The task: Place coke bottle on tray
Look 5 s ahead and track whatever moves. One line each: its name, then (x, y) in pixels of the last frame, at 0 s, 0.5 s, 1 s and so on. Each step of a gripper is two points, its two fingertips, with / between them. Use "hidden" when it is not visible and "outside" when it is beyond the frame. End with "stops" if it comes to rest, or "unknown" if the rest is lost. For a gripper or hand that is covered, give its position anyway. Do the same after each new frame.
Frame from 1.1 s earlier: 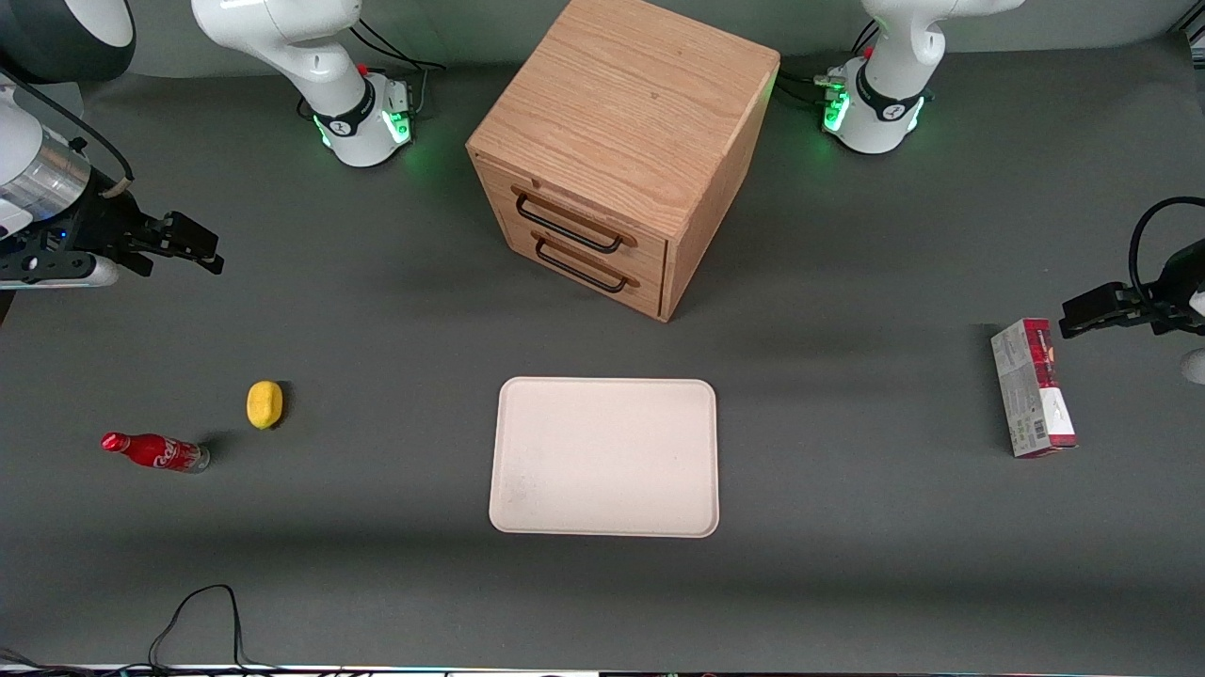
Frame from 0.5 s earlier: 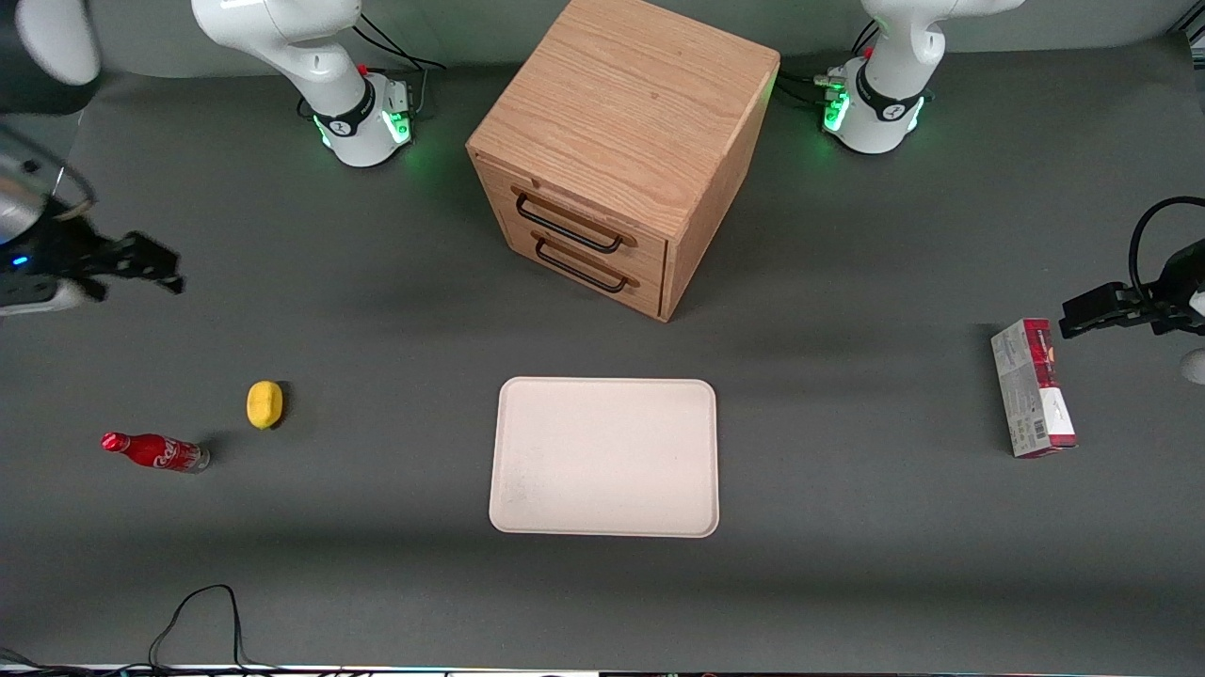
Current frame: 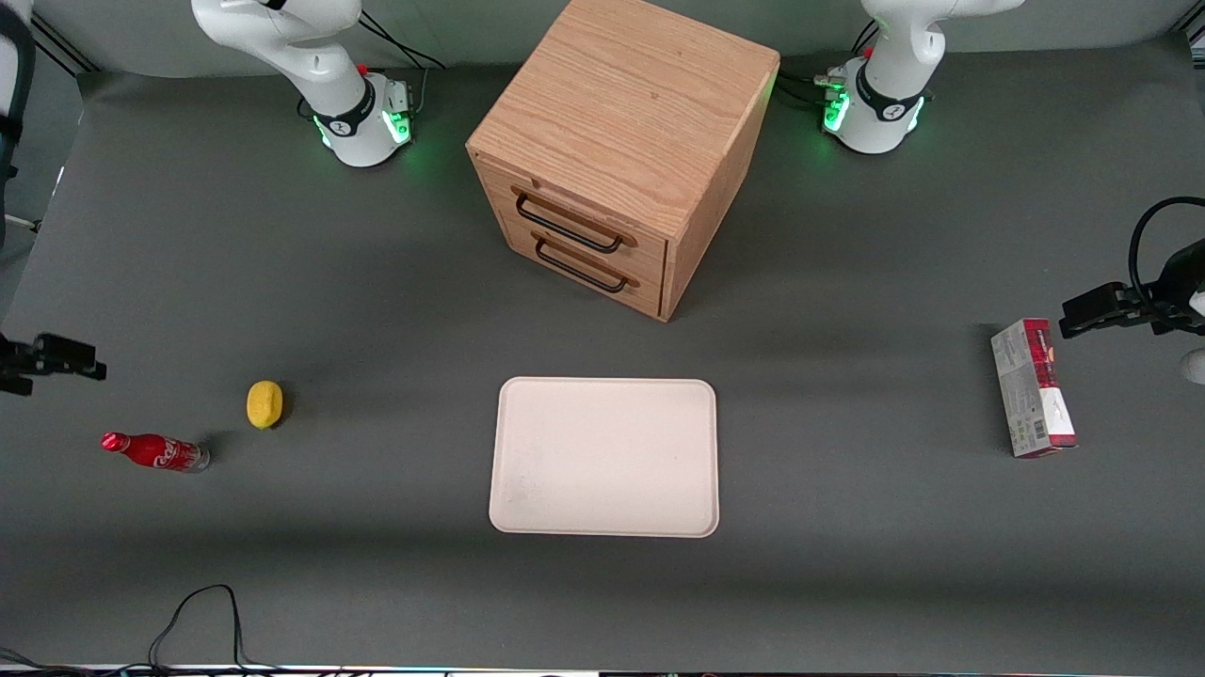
red coke bottle: (160, 451) (160, 451) (160, 451) (160, 453) (157, 453) (165, 427) (177, 392) (239, 361) (384, 390) (460, 446) (505, 474)
gripper: (36, 389)/(104, 376) (59, 443)/(120, 430) (94, 459)/(149, 448) (107, 457)/(147, 450) (113, 456)/(141, 450) (120, 453)/(139, 448) (96, 414)/(120, 410) (187, 360)/(213, 360) (343, 377)/(370, 378) (431, 438)/(454, 439) (486, 471)/(507, 471)

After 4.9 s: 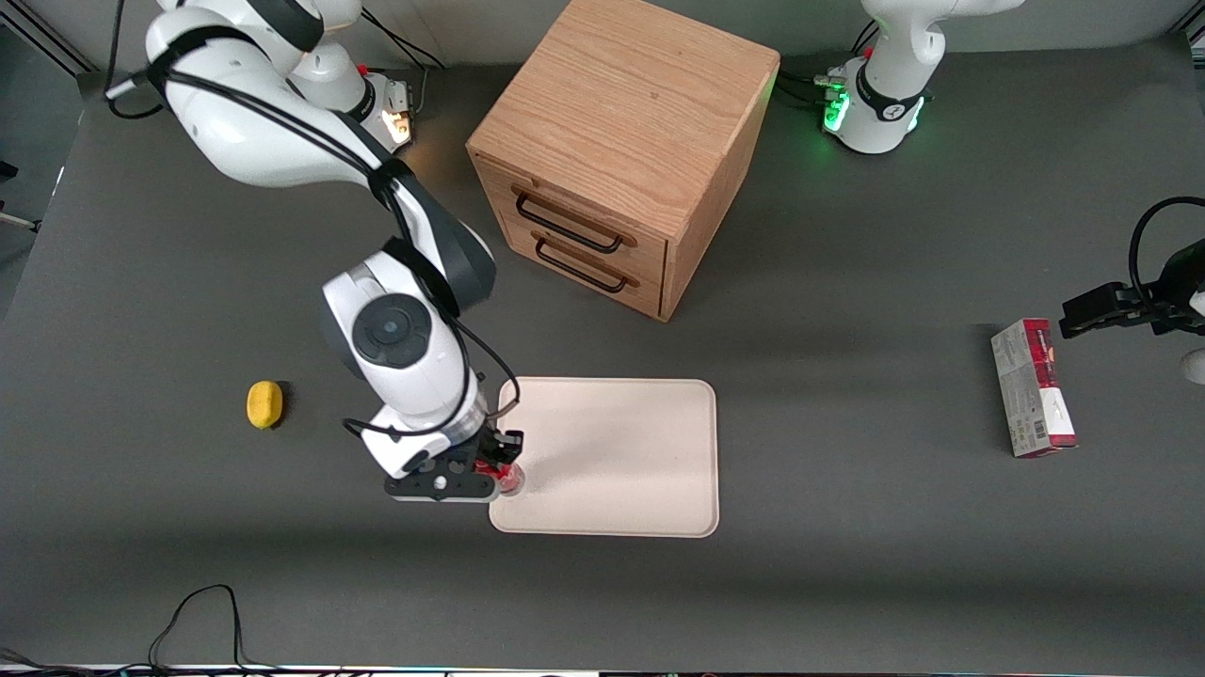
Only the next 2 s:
gripper: (477, 466)/(498, 466) (495, 473)/(515, 473) (471, 478)/(525, 478) (383, 436)/(447, 436) (211, 325)/(274, 327)

